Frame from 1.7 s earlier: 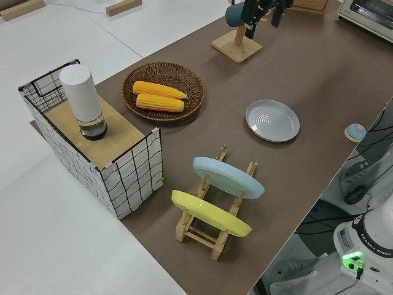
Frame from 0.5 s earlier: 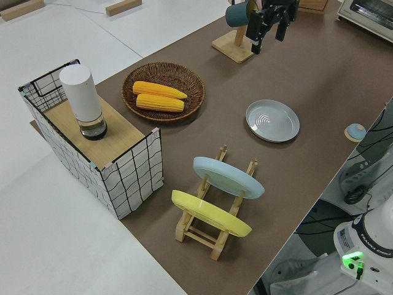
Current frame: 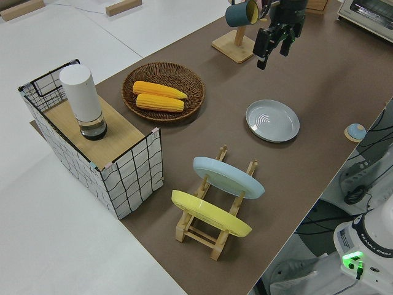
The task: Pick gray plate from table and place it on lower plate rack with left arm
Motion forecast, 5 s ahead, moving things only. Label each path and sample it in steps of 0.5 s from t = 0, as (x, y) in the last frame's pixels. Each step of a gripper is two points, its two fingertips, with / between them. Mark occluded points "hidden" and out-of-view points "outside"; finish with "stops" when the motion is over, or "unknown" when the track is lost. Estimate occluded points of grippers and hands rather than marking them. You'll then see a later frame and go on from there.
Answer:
gray plate: (273, 121) (273, 121) (273, 121) (273, 121) (272, 121) (272, 122) (271, 117) (270, 111) (269, 104) (273, 92) (278, 80)
black robot gripper: (262, 68)/(283, 55) (256, 107)/(275, 92) (255, 122)/(271, 106) (255, 136)/(268, 118) (255, 144)/(265, 128) (257, 138)/(262, 132) (258, 131)/(260, 128) (258, 123)/(260, 120) (258, 116)/(260, 112) (261, 102)/(263, 98) (264, 88)/(266, 85)

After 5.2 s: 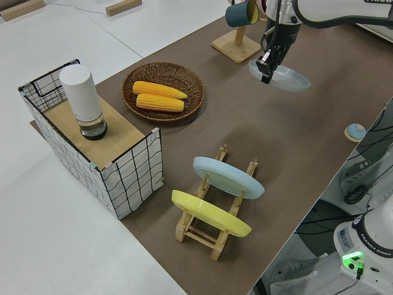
gray plate: (279, 76) (269, 93) (258, 111) (249, 126) (246, 135) (244, 143) (242, 149) stops
black robot gripper: (265, 83)/(267, 79) (256, 92)/(258, 89) (247, 101)/(249, 99) (239, 110)/(242, 109) (238, 118)/(241, 117) (238, 127)/(240, 126) (236, 130)/(240, 132) (235, 123)/(242, 130) (239, 109)/(249, 112) (242, 96)/(256, 93) (250, 71)/(266, 63)

